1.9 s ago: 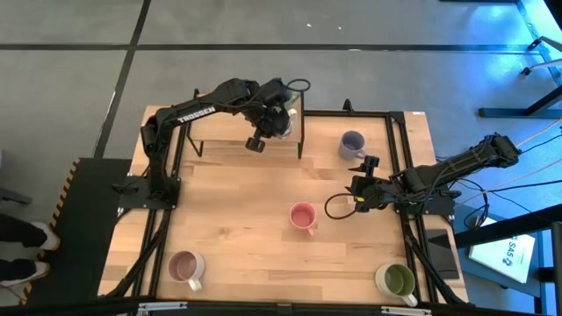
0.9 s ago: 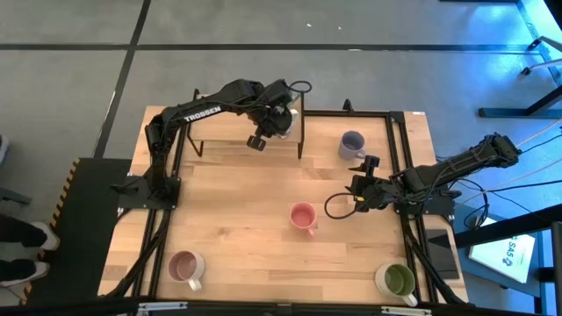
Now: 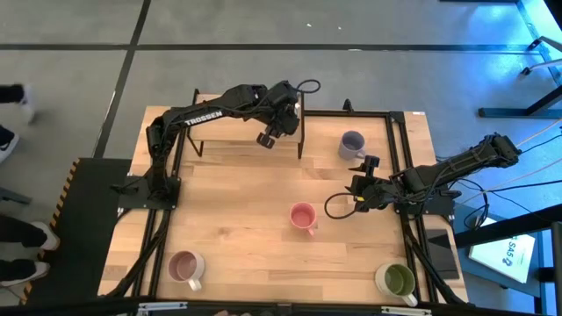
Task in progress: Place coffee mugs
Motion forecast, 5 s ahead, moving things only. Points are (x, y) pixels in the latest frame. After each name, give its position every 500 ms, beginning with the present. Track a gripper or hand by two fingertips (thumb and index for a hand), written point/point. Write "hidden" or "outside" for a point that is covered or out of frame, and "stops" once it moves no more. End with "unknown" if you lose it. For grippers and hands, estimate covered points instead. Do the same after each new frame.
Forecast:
passerby's hand: outside outside (44, 18)/(43, 25) (63, 27)/(63, 36) (71, 48)/(72, 57) (65, 90)/(63, 100) outside outside outside outside outside
robot's left gripper: (291, 121)/(286, 130) (292, 124)/(288, 133) (292, 111)/(288, 121) (263, 158)/(261, 169) (230, 168)/(228, 181) (228, 178)/(226, 191) (233, 173)/(231, 186) (259, 193)/(252, 203) (273, 201)/(264, 207) (278, 206)/(268, 213) (281, 203)/(271, 209)
robot's right gripper: (345, 186)/(349, 170) (345, 186)/(349, 171) (345, 187)/(348, 171) (330, 201)/(331, 185) (322, 222)/(313, 208) (318, 230)/(308, 218) (313, 225)/(311, 222) (310, 226)/(309, 226) (305, 226)/(305, 226) (302, 220)/(302, 220) (296, 219)/(296, 219)

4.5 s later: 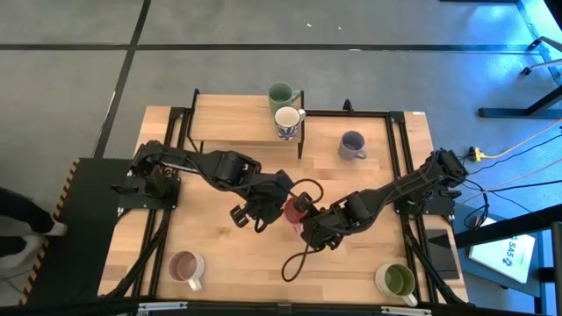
pink mug: (296, 213) (294, 212) (294, 210) (294, 207) (294, 205) (293, 197) (280, 169) (258, 115) (246, 89) (246, 89) (248, 93)
robot's left gripper: (278, 206)/(268, 213) (281, 203)/(271, 209) (284, 203)/(275, 208) (279, 206)/(278, 206) (279, 203)/(279, 203) (279, 199)/(279, 200) (270, 181)/(270, 181) (244, 123)/(244, 123) (244, 94)/(244, 94) (240, 86)/(240, 86) (247, 96)/(247, 96)
robot's right gripper: (302, 220)/(302, 220) (296, 219)/(296, 219) (296, 218)/(296, 218) (297, 218)/(297, 218) (299, 219)/(290, 207) (305, 210)/(298, 196) (320, 196)/(315, 181) (331, 194)/(327, 178) stops

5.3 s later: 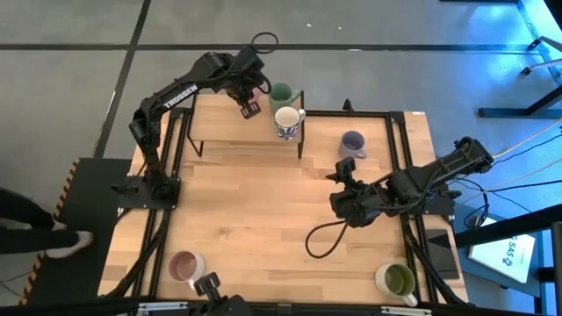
robot's left gripper: (249, 98)/(249, 98) (251, 97)/(251, 97) (252, 98)/(252, 98) (254, 95)/(256, 98) (257, 88)/(260, 94) (264, 103)/(265, 109) (263, 107)/(264, 114) stops
robot's right gripper: (331, 193)/(327, 177) (331, 193)/(328, 177) (331, 193)/(328, 177) (331, 193)/(328, 177) (332, 193)/(328, 177) (356, 173)/(356, 157) (358, 167)/(358, 153) (359, 170)/(364, 157) (353, 164)/(359, 152) (357, 167)/(363, 155) (356, 161)/(357, 160)

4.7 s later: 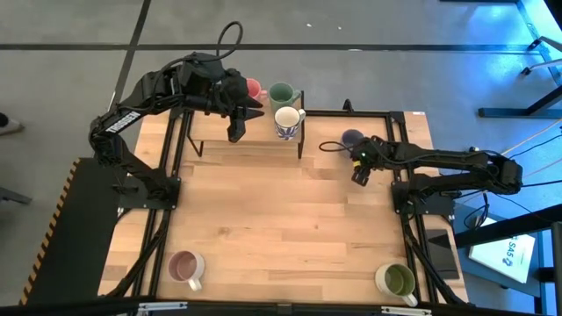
lavender mug: (352, 144) (352, 144) (352, 144) (352, 144) (352, 144) (352, 144) (346, 149) (334, 154) (321, 160) (309, 171) (302, 189)
robot's left gripper: (263, 107)/(264, 114) (263, 107)/(264, 114) (261, 109)/(262, 116) (261, 109)/(262, 116) (261, 109)/(262, 116) (261, 109)/(262, 116) (260, 110)/(261, 117) (258, 120)/(258, 126) (265, 145)/(262, 152) (268, 175)/(263, 181) (281, 158)/(278, 165)
robot's right gripper: (355, 165)/(359, 156) (356, 161)/(356, 161) (361, 148)/(361, 148) (367, 155)/(371, 145) (363, 155)/(367, 143) (363, 154)/(366, 145) (362, 151)/(362, 150) (361, 140)/(362, 139) (345, 142)/(345, 141) (319, 170)/(319, 169) (316, 181)/(315, 180)

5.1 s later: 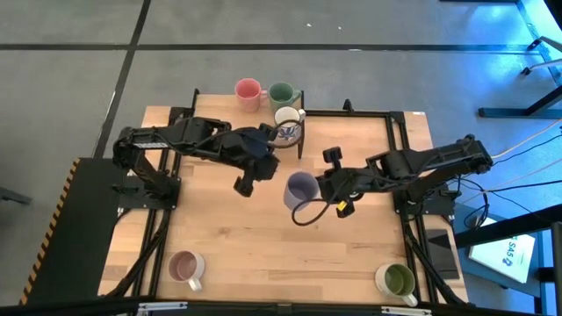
lavender mug: (302, 190) (304, 192) (306, 194) (306, 198) (307, 200) (309, 204) (300, 189) (267, 149) (249, 125) stops
passerby's hand: outside outside outside outside outside (75, 25)/(78, 37) (125, 20)/(127, 31) (189, 18)/(187, 25) outside outside outside
robot's left gripper: (280, 162)/(277, 169) (286, 172)/(282, 182) (287, 176)/(281, 191) (295, 190)/(284, 203) (299, 197)/(291, 205) (295, 205)/(294, 206) (291, 201)/(290, 202) (254, 166)/(254, 167) (240, 127)/(240, 128) (248, 132)/(248, 133) (249, 133)/(249, 134)
robot's right gripper: (316, 182)/(316, 181) (317, 183)/(317, 182) (321, 184)/(321, 182) (320, 187)/(320, 186) (318, 190)/(317, 188) (315, 190)/(314, 189) (319, 204)/(311, 187) (338, 190)/(333, 173) (340, 186)/(335, 170) stops

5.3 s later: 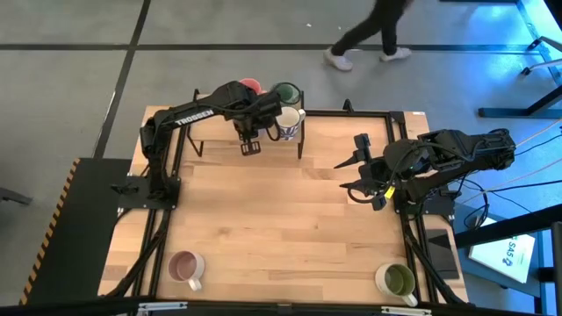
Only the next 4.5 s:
robot's left gripper: (250, 134)/(250, 135) (250, 133)/(250, 134) (249, 128)/(250, 132) (254, 125)/(255, 129) (253, 127)/(253, 131) (251, 123)/(251, 134) (247, 119)/(247, 131) (249, 113)/(251, 127) (242, 99)/(247, 112) (242, 98)/(247, 112)
robot's right gripper: (339, 185)/(335, 169) (339, 185)/(335, 169) (339, 185)/(335, 169) (339, 185)/(335, 169) (339, 185)/(335, 169) (338, 187)/(334, 171) (349, 196)/(344, 182) (391, 255)/(387, 241) (398, 270)/(394, 257) (395, 262)/(394, 261)

